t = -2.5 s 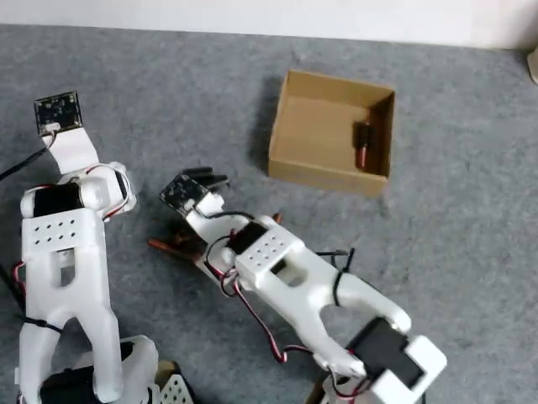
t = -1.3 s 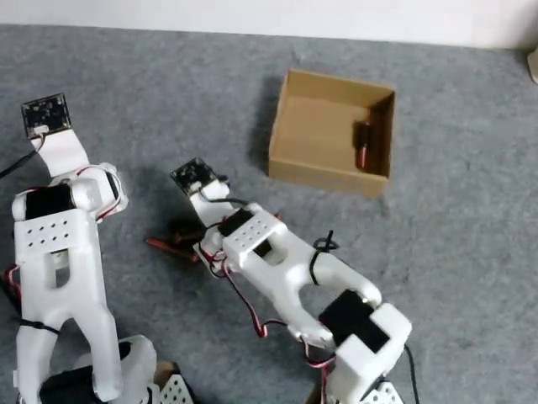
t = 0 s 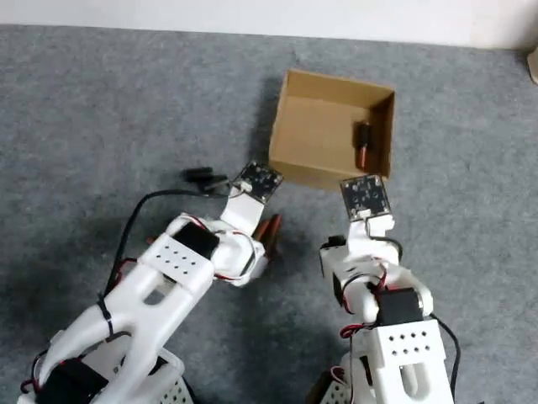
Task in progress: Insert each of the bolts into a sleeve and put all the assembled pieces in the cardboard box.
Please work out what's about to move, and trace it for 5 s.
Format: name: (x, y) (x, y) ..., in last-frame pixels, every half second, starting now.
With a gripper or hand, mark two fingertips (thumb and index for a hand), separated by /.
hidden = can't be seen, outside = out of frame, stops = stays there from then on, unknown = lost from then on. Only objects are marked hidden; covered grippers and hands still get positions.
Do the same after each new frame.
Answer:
copper bolt: (253, 242) (253, 242) hidden hidden hidden hidden (227, 308) stops
copper bolt: (270, 241) (270, 239) (280, 241) (286, 243) stops
left gripper: (234, 248)/(261, 267) (234, 252)/(265, 272) (235, 251)/(253, 268) (227, 249)/(239, 265) (225, 251)/(228, 274) (225, 254)/(219, 286) (221, 254)/(218, 287) (212, 250)/(232, 271) (207, 261)/(245, 267) (206, 259)/(241, 267) (198, 279)/(234, 281)

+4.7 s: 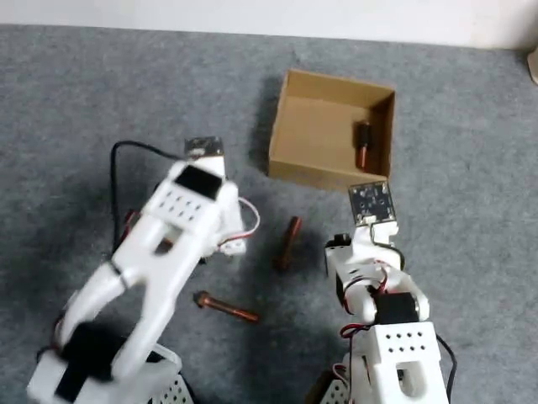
copper bolt: (227, 308) (227, 308) (227, 308) (226, 308) (219, 305) (213, 303) (223, 258) (237, 203) (239, 133) (232, 151) (232, 170)
black sleeve: (341, 242) (341, 242) (341, 242) (341, 242) (341, 243) (341, 243) (341, 240) (341, 236) (327, 216) (291, 205) (273, 207)
left gripper: (200, 255)/(235, 259) (197, 295)/(233, 296) (201, 302)/(234, 300) (205, 307)/(233, 302) (204, 303)/(225, 298) (204, 299)/(218, 295) (216, 253)/(230, 252) (231, 197)/(248, 201) (231, 131)/(251, 133) (220, 144)/(242, 145) (215, 160)/(240, 158)
right gripper: (333, 243)/(350, 241) (333, 244)/(350, 242) (333, 244)/(350, 242) (333, 244)/(350, 242) (333, 245)/(350, 242) (333, 245)/(350, 242) (333, 242)/(350, 239) (333, 238)/(350, 236) (317, 219)/(337, 214) (282, 208)/(301, 200) (264, 210)/(283, 201)

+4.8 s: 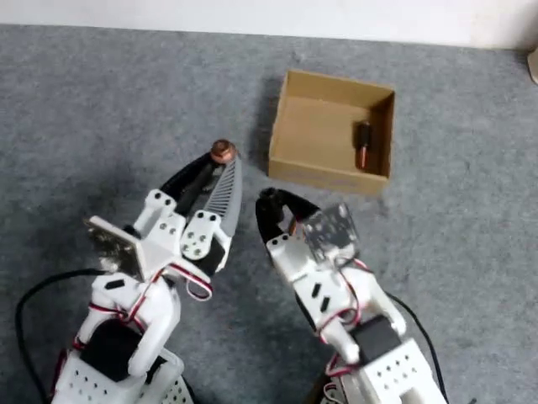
copper bolt: (228, 166) (245, 181) (261, 193) (266, 191) (268, 193) (265, 195) (261, 197) (271, 208) (273, 214) (274, 219) (275, 221)
black sleeve: (269, 199) (277, 213) (279, 217) (279, 221) stops
left gripper: (214, 156)/(236, 156) (227, 169)/(252, 167) (245, 178)/(269, 179) (251, 175)/(274, 177) (254, 175)/(276, 177) (250, 179)/(271, 178) (246, 182)/(266, 180) (261, 205)/(281, 205) (254, 209)/(289, 212) (240, 206)/(294, 217) (234, 195)/(277, 213)
right gripper: (260, 202)/(278, 193) (267, 216)/(286, 207) (268, 220)/(288, 212) (268, 223)/(287, 215) (267, 227)/(286, 218) (268, 227)/(286, 218) (266, 229)/(285, 221) (267, 225)/(287, 216) stops

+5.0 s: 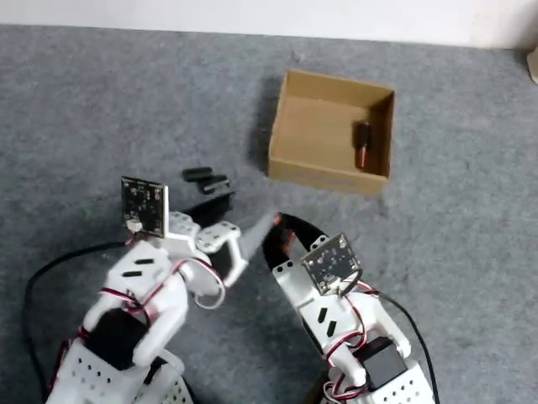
copper bolt: (275, 221) (287, 215) (300, 209) (317, 158) (347, 104) (350, 133) hidden hidden hidden hidden (357, 154)
black sleeve: (277, 224) (288, 222) (300, 221) (317, 169) (346, 111) (350, 139) hidden hidden hidden hidden (356, 151)
left gripper: (234, 195)/(277, 213) (208, 193)/(239, 202) (183, 191)/(200, 192) (167, 196)/(182, 197) stops
right gripper: (267, 226)/(287, 216) (279, 223)/(299, 213) (291, 219)/(310, 210) (307, 169)/(327, 162) (337, 113)/(356, 109) (342, 139)/(360, 137) (339, 147)/(365, 144) (343, 142)/(374, 138) (331, 148)/(374, 140) (306, 208)/(355, 198) (306, 252)/(348, 237)
human hand: outside outside outside outside outside (407, 399)/(450, 380) (427, 399)/(447, 387) outside outside outside outside

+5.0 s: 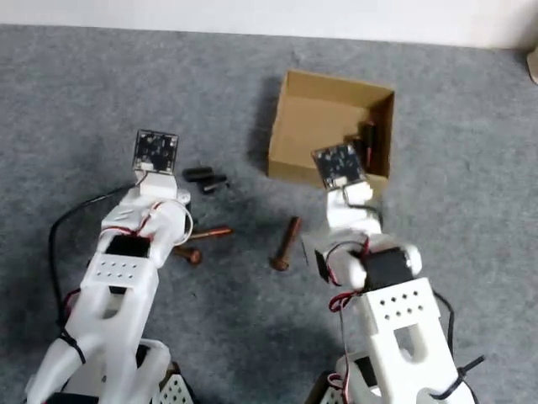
left gripper: (166, 196)/(180, 198) (189, 181)/(200, 191) (200, 179)/(205, 196) (202, 178)/(207, 196) (204, 174)/(209, 193) (205, 173)/(210, 191) (205, 172)/(209, 187) (195, 166)/(200, 182) (191, 173)/(199, 194) (203, 164)/(217, 199) (203, 163)/(215, 200)
right gripper: (306, 252)/(348, 237) (329, 240)/(347, 235) (331, 235)/(341, 233) stops

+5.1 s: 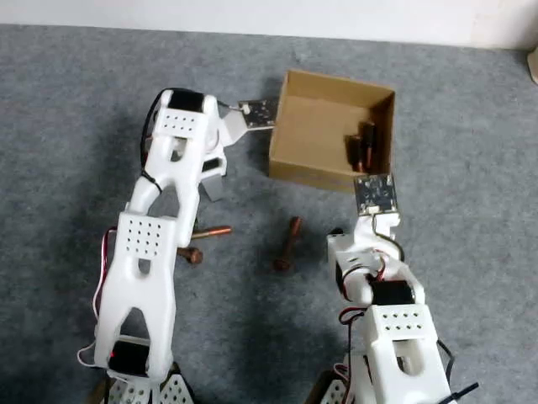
black sleeve: hidden hidden (214, 174) hidden hidden hidden hidden (239, 292) stops
left gripper: (203, 162)/(214, 200) (208, 170)/(213, 192) (207, 166)/(211, 185) (211, 169)/(216, 187) (225, 210)/(228, 229) (240, 271)/(241, 291) (240, 276)/(240, 319) (230, 247)/(240, 284) (175, 274)/(202, 308) (163, 253)/(194, 279) (152, 233)/(186, 250)

